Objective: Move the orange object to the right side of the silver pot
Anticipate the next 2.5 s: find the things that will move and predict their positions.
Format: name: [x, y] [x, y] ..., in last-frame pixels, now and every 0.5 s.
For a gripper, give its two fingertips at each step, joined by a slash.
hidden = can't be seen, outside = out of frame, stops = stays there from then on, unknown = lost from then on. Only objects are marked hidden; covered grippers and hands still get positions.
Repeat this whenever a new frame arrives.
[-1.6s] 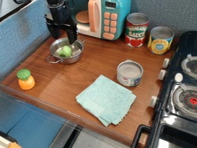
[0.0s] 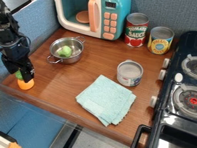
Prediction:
orange toy carrot with green top: [26, 80] [27, 81] [58, 66] [93, 52] [106, 55] [106, 55]
black robot gripper: [12, 74]/[27, 82] [17, 77]/[27, 83] [49, 63]/[60, 68] [84, 49]/[95, 53] [98, 52]/[108, 57] [97, 53]/[110, 60]

